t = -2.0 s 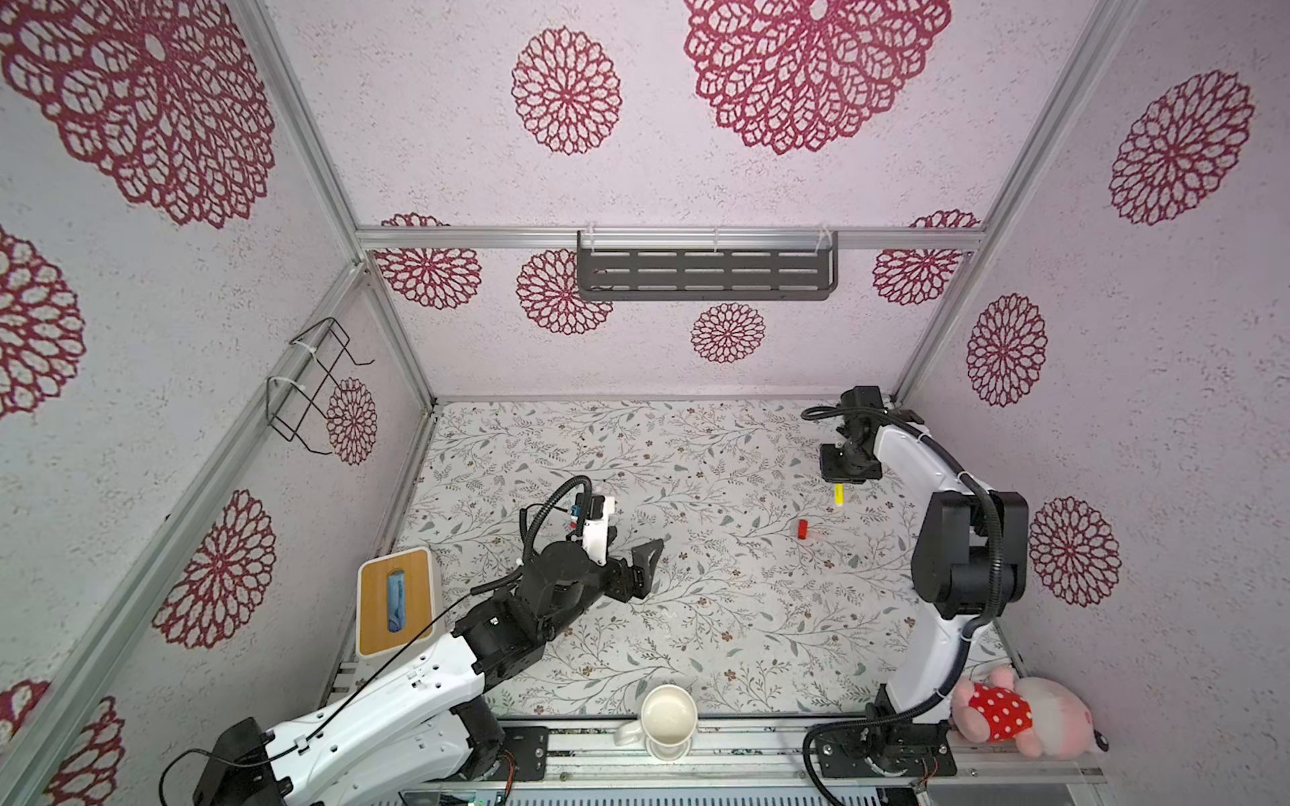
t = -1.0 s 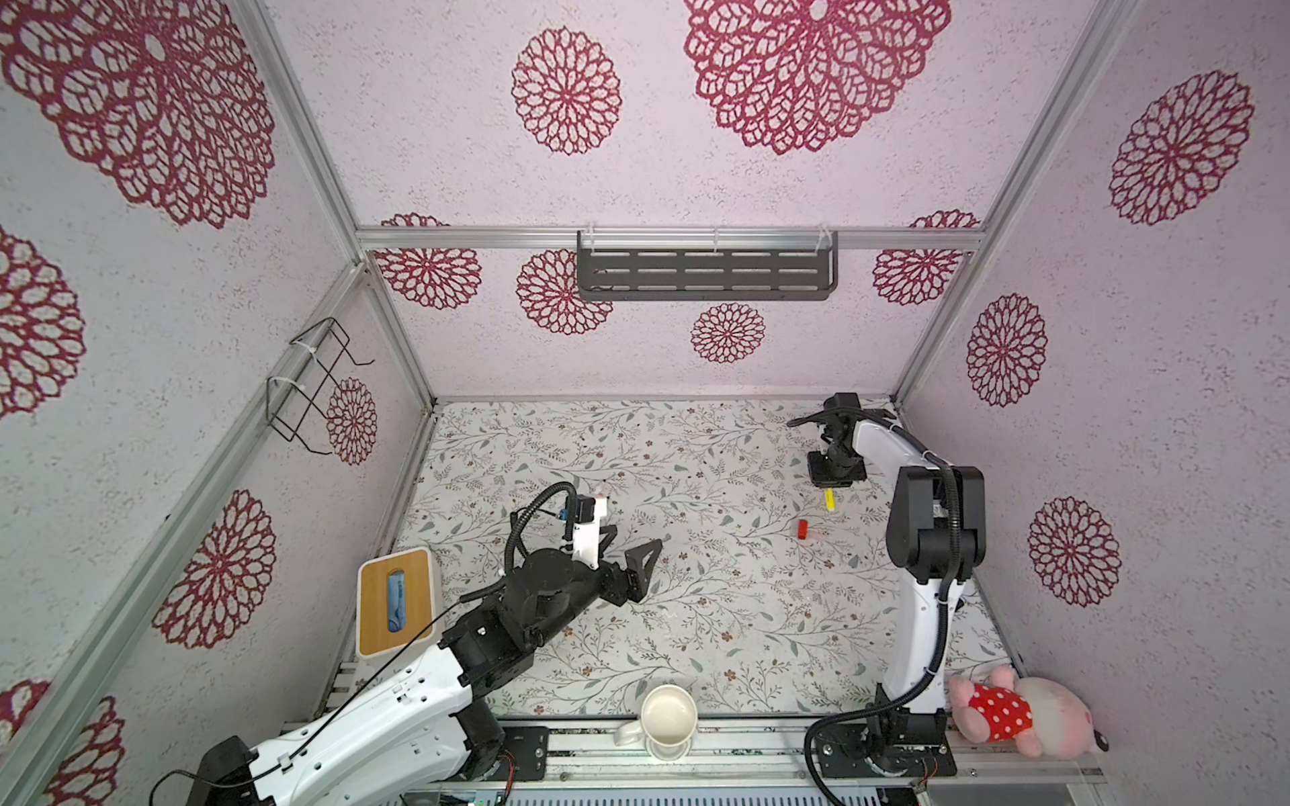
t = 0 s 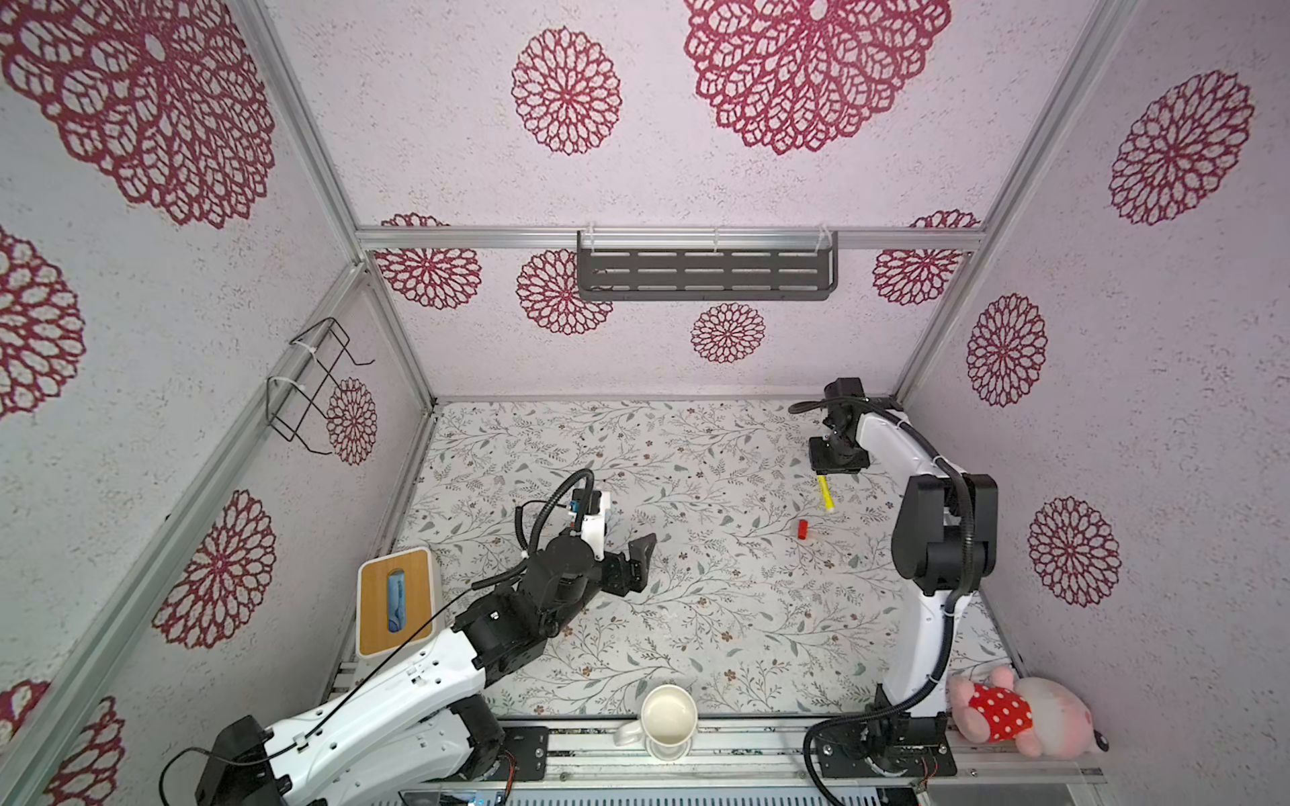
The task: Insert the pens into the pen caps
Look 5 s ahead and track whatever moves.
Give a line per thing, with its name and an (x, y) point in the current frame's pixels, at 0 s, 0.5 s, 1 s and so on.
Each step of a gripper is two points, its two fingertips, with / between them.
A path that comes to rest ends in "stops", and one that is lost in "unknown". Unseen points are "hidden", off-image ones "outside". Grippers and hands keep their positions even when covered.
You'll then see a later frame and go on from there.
robot's left gripper: (606, 528)/(653, 538) (590, 526)/(634, 524) (583, 521)/(622, 515) (578, 526)/(614, 520) (567, 511)/(593, 504) (570, 503)/(588, 498) stops
robot's right gripper: (820, 469)/(837, 468) (798, 468)/(817, 469) (787, 477)/(806, 480) (785, 496)/(804, 499) stops

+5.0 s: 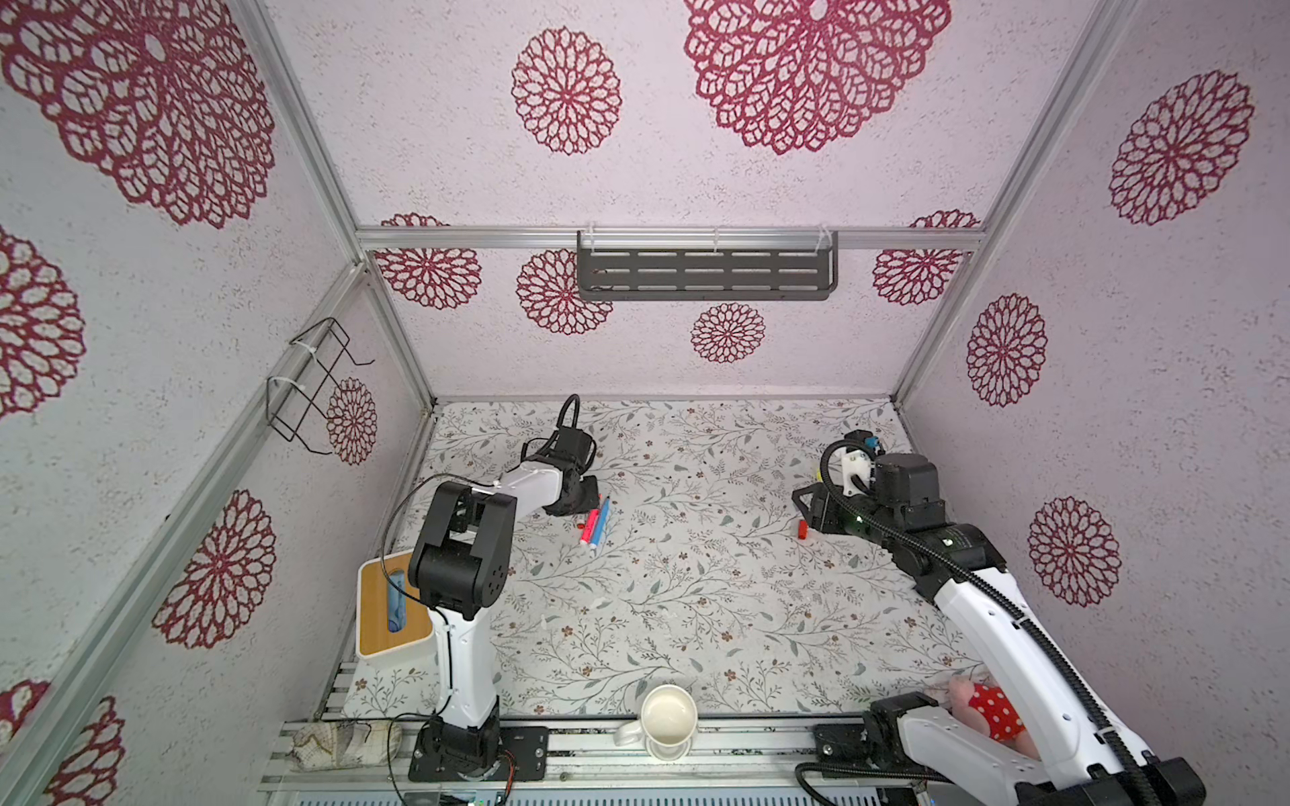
white pen with red tip: hidden hidden hidden (664, 499) (677, 502) (685, 505) (693, 514) (693, 510) stops
robot's left gripper: (578, 507)/(585, 506) (576, 493)/(584, 492) (624, 504)/(630, 504) (660, 499)/(666, 501) (674, 504)/(680, 506) (683, 508)/(689, 511) (693, 514)/(699, 517) (693, 515)/(699, 518) (690, 505)/(696, 508) (690, 505)/(699, 510) (691, 523)/(710, 535)
robot's right gripper: (794, 495)/(814, 497) (786, 490)/(806, 491) (773, 492)/(790, 491) (741, 505)/(757, 502) (711, 505)/(726, 500) (696, 498)/(711, 493) (682, 489)/(697, 484) (678, 488)/(687, 485) (683, 487)/(690, 484) stops

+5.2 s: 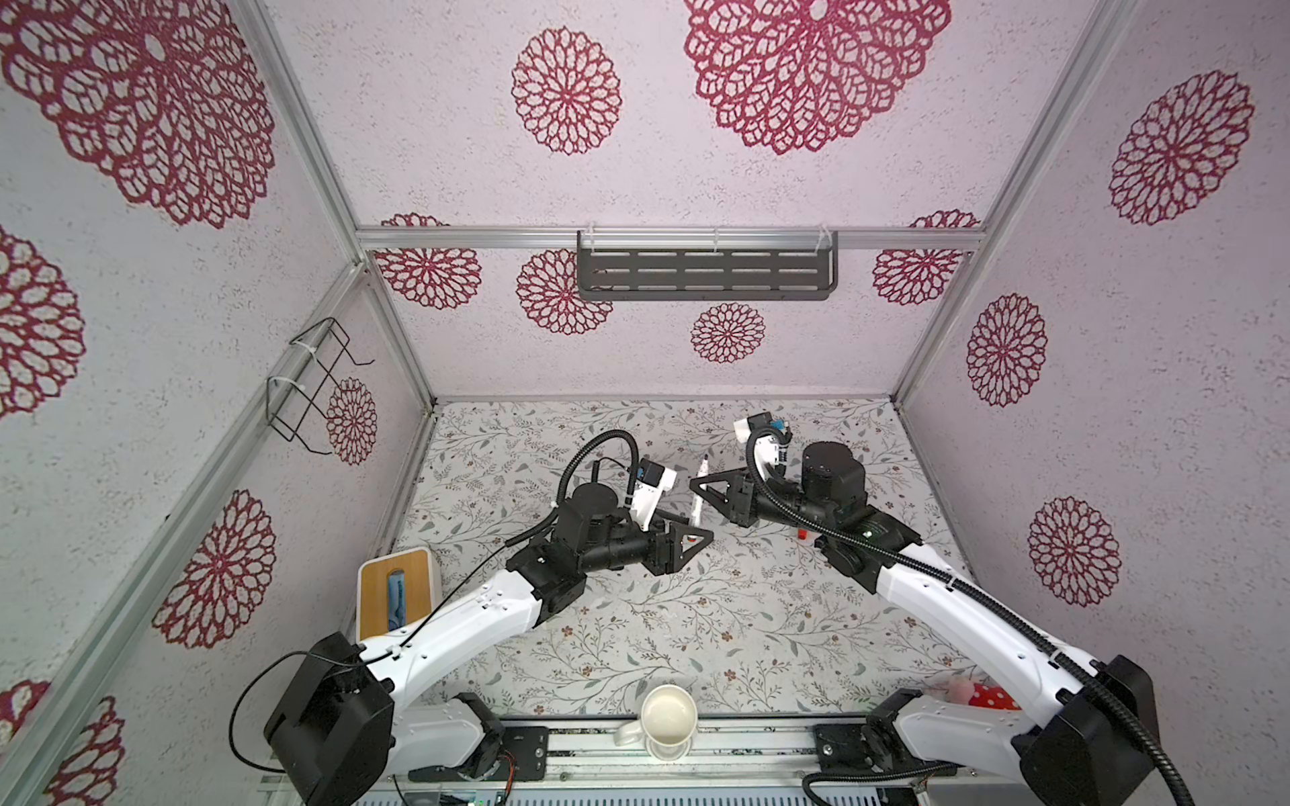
white pen with red tip: (697, 500) (695, 496) (695, 496) (688, 493) (672, 496) (664, 500) (659, 507) (657, 506) stops
robot's left gripper: (694, 527)/(712, 539) (701, 526)/(716, 536) (705, 527)/(710, 531) (698, 517)/(705, 519) (682, 526)/(688, 528) (672, 526)/(679, 528) (666, 535)/(672, 537) (665, 535)/(672, 537) (662, 536)/(669, 538) stops
robot's right gripper: (691, 483)/(695, 481) (690, 485)/(693, 483) (689, 486)/(693, 484) (691, 493)/(708, 487) (771, 461)/(808, 474) (803, 474)/(842, 495) (808, 507)/(829, 514) (804, 516)/(817, 520) stops

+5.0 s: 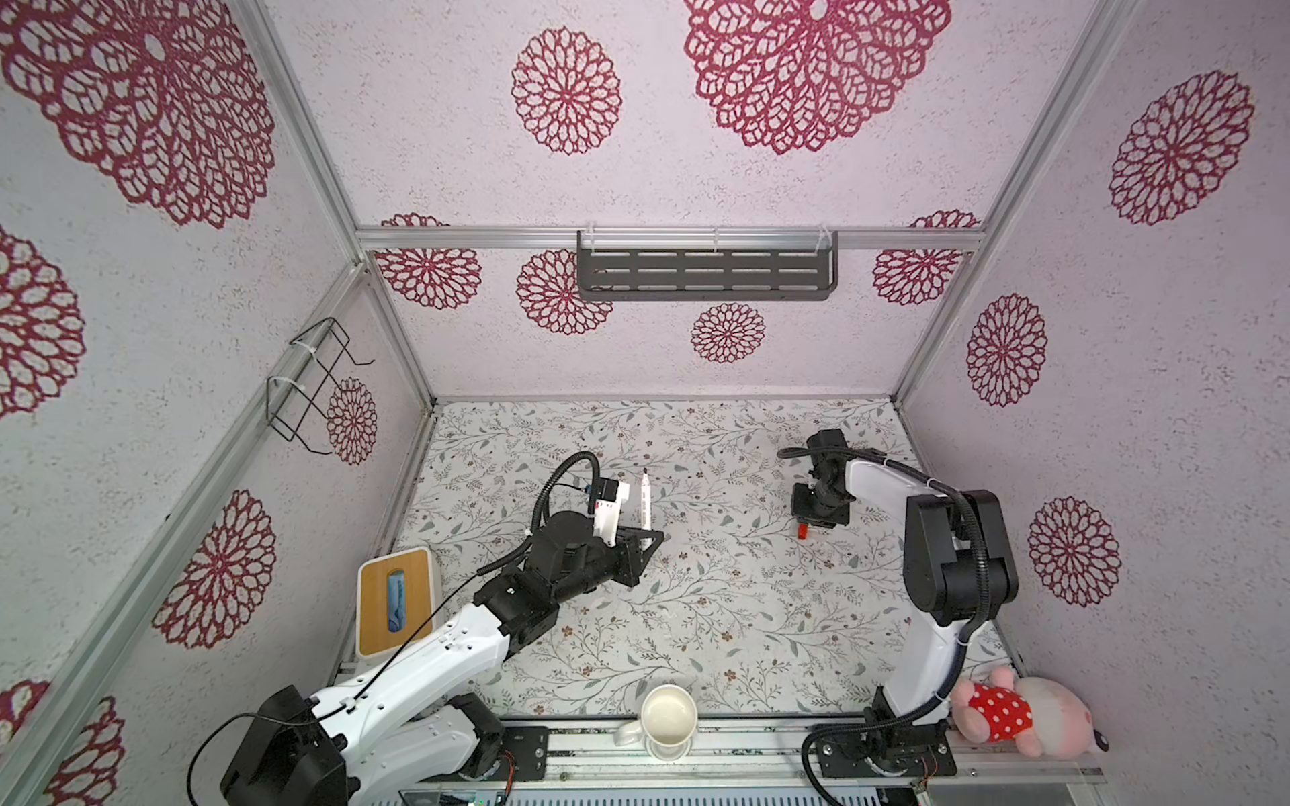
white pen with red tip: (647, 508) (645, 508) (639, 508) (639, 506) (637, 506) (637, 511) (649, 517) (673, 520) (703, 522) (713, 521) (717, 520)
red pen cap: (802, 530) (804, 532) (802, 532) (800, 532) (800, 532) (800, 534) hidden (788, 459) (758, 454) (745, 455) (737, 460)
robot's left gripper: (654, 535)/(661, 537) (652, 535)/(660, 537) (648, 535)/(655, 537) (647, 534)/(654, 536) (645, 533)/(652, 535) (644, 537)/(652, 539) (657, 545)/(663, 548) (682, 552)/(688, 556) (714, 551)/(719, 556) stops
robot's right gripper: (801, 519)/(813, 521) (798, 523)/(812, 526) (796, 524)/(811, 527) (794, 528)/(808, 531) (795, 531)/(806, 533) (800, 534)/(808, 536) (804, 485)/(812, 486) (784, 453)/(790, 454) (750, 451)/(754, 450) (739, 458)/(742, 456) (733, 459)/(736, 457)

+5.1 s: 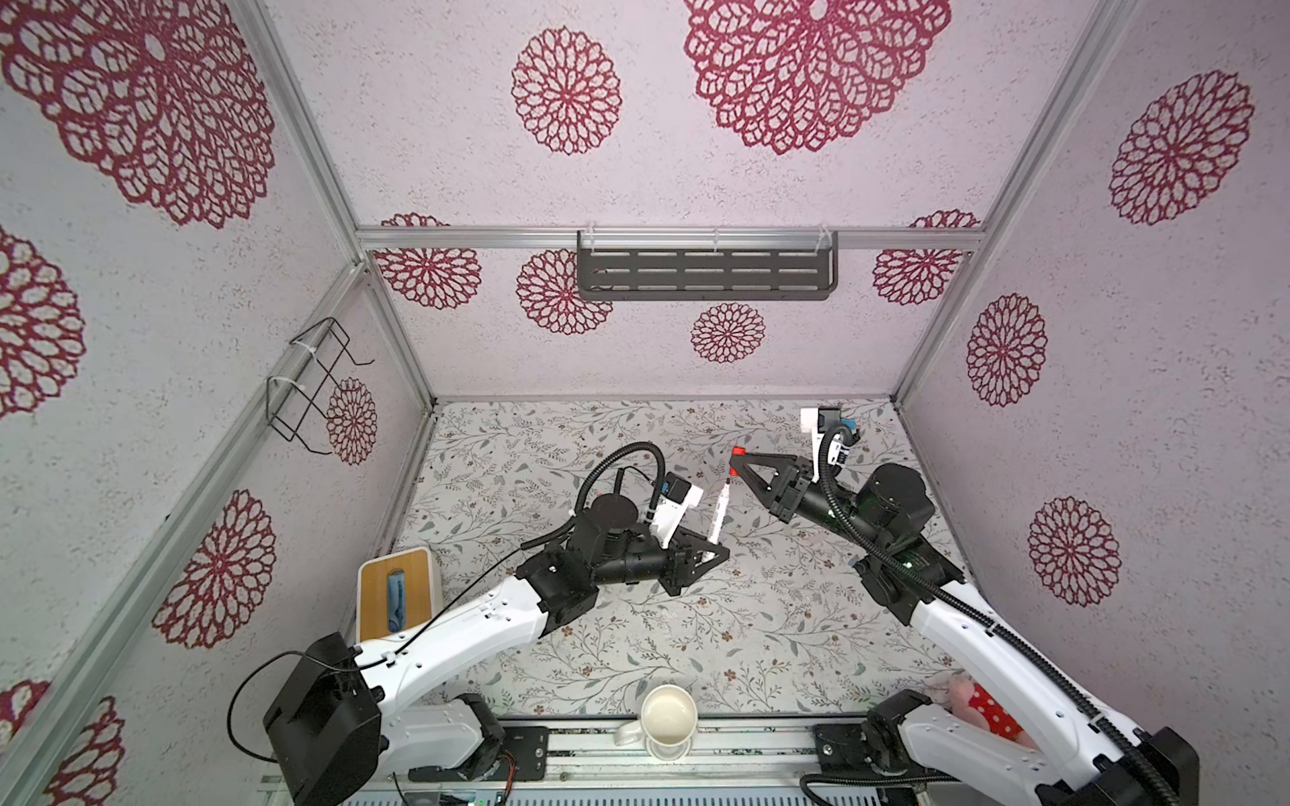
white pen with red tip: (718, 520) (717, 519) (716, 518) (714, 516) (707, 508) (700, 500) (694, 495) (693, 500) (696, 514) stops
red pen cap: (736, 461) (729, 466) (726, 471) (724, 474) (714, 468) (705, 461) (697, 457) (696, 462) (701, 476) (705, 482) (708, 484)
robot's left gripper: (722, 551)/(728, 556) (723, 551)/(728, 556) (721, 546)/(727, 551) (720, 543)/(726, 548) (717, 544)/(722, 550) (712, 545)/(718, 550) (705, 521)/(712, 526) (701, 525)/(708, 530) (707, 544)/(713, 549) stops
robot's right gripper: (732, 458)/(734, 456) (725, 462)/(727, 460) (722, 469)/(724, 467) (720, 475)/(723, 473) (717, 481)/(720, 479) (712, 484)/(716, 480) (700, 512)/(710, 502) (713, 506)/(731, 488) (700, 456)/(724, 436) (688, 459)/(707, 446) (686, 462)/(700, 452)

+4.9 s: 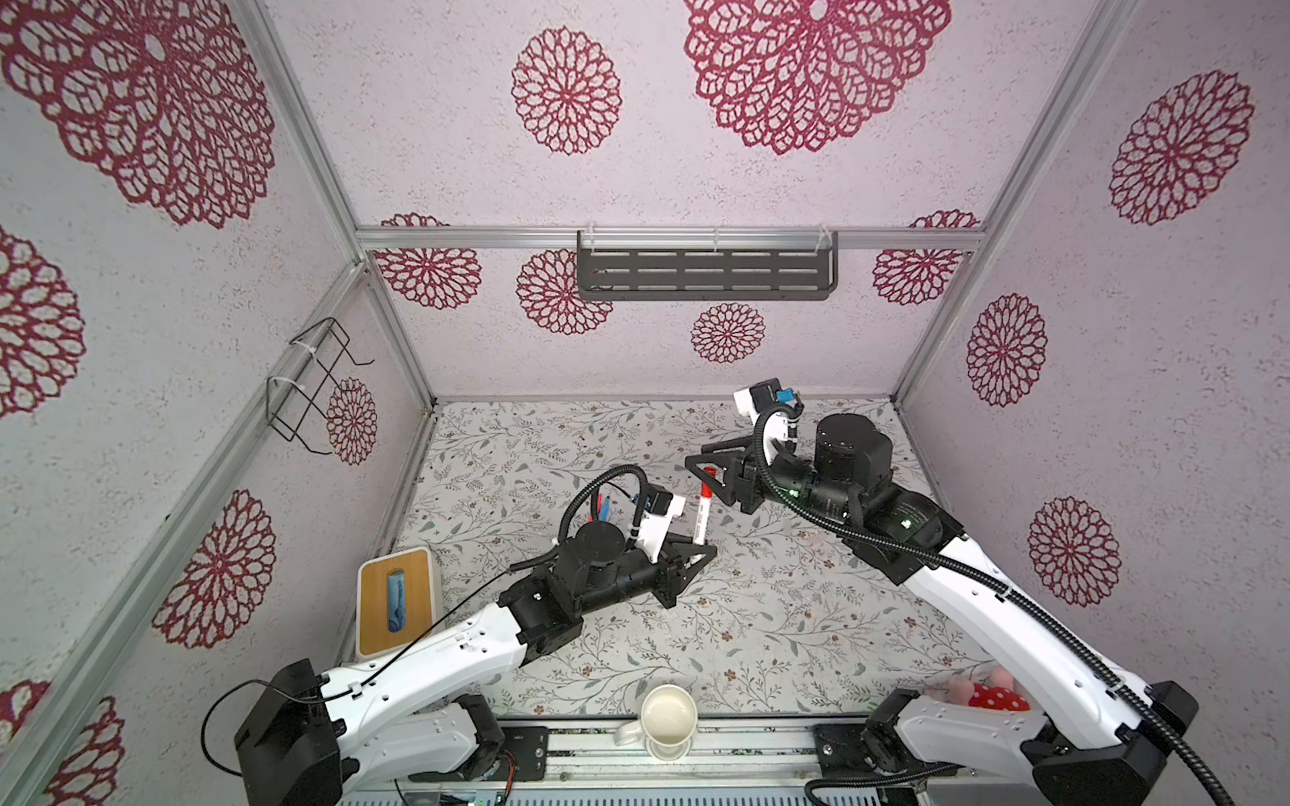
white pen with red tip: (701, 522) (703, 521) (703, 521) (704, 524) (705, 528) (703, 530) (696, 532) (688, 534) (680, 533) stops
red pen cap: (707, 484) (710, 483) (711, 483) (710, 486) (711, 490) (709, 492) (705, 493) (698, 495) (691, 494) (686, 499) (681, 504)
robot's left gripper: (709, 547)/(715, 553) (712, 546)/(718, 551) (711, 547)/(718, 553) (709, 550)/(716, 556) (711, 552)/(717, 558) (710, 554)/(715, 559) (703, 556)/(708, 561) (692, 556)/(698, 561) (684, 552)/(690, 557) (684, 559)/(689, 564) (685, 562)/(689, 568)
robot's right gripper: (686, 461)/(701, 450) (685, 464)/(695, 456) (686, 465)/(691, 461) (685, 470)/(690, 466) (686, 473)/(690, 468) (684, 474)/(688, 469) (680, 477)/(683, 472) (674, 480)/(679, 476) (669, 475)/(676, 472) (662, 486)/(668, 482) (664, 493)/(669, 488)

